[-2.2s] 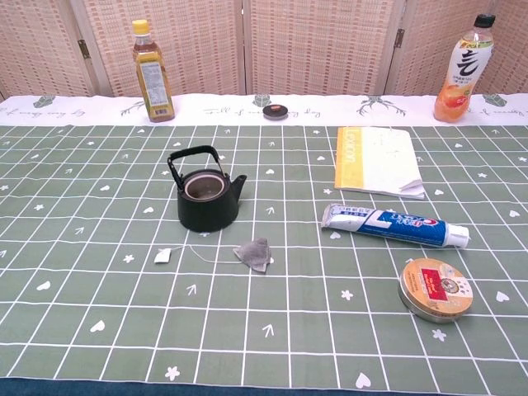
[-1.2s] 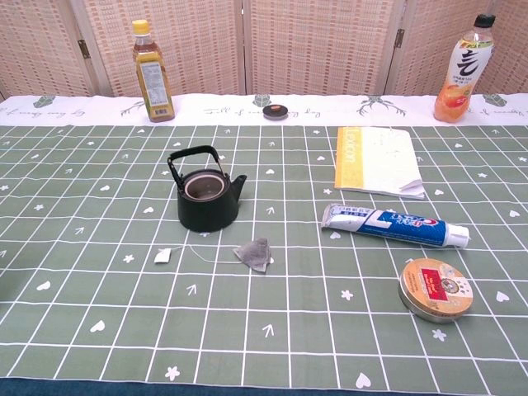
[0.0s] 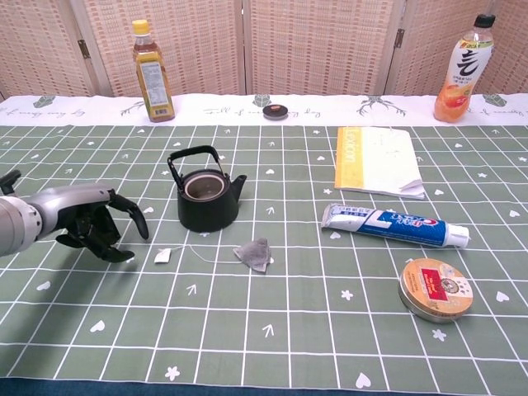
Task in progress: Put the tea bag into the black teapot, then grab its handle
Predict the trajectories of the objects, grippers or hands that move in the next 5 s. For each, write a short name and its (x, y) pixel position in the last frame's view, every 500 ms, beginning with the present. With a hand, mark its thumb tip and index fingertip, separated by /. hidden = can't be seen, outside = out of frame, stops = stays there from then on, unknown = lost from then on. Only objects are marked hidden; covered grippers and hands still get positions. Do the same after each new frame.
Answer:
gray tea bag: (254, 254) (254, 254) (254, 254) (254, 254) (254, 254) (243, 250) (237, 245) (202, 210) (224, 149) (191, 174) (202, 181)
black and silver robot hand: (133, 255)/(146, 237) (151, 262)/(163, 247) (162, 267)/(172, 252) (161, 268)/(164, 261) (153, 259)/(154, 252) (149, 212)/(148, 207) (179, 168)/(183, 163) (196, 103)/(198, 99) (196, 57)/(199, 54) (182, 73)/(186, 70) (180, 93)/(184, 89)

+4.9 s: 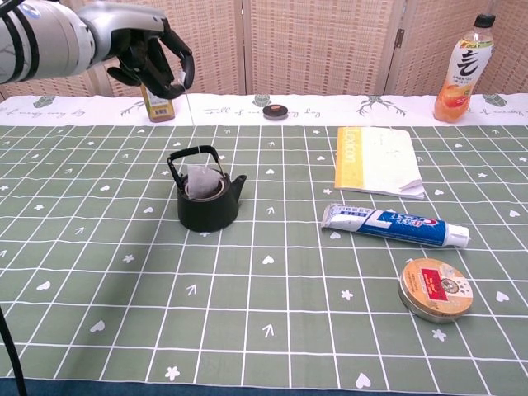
gray tea bag: (202, 181) (200, 181) (198, 180) (197, 180) (197, 180) (197, 180) (197, 181) (198, 184) (198, 187) stops
black and silver robot hand: (182, 89)/(186, 86) (170, 107)/(172, 104) (142, 170)/(145, 167) (132, 182)/(143, 160) (137, 188)/(158, 126) (172, 203)/(198, 155) (173, 220)/(199, 174) (170, 229)/(197, 187) (174, 239)/(200, 195) (180, 237)/(205, 192) (178, 216)/(210, 178)

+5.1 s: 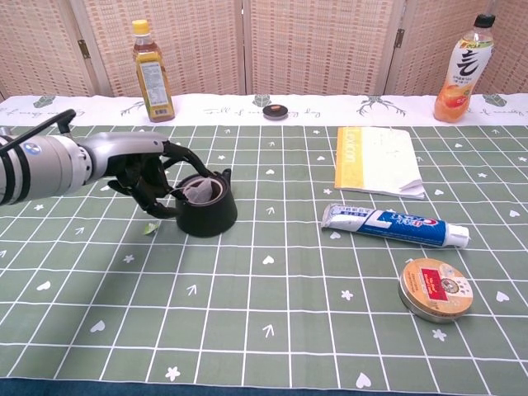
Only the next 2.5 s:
black and silver robot hand: (177, 212)/(210, 175) (172, 219)/(198, 183) (170, 229)/(195, 192) (168, 206)/(197, 155) (155, 153)/(185, 87) outside

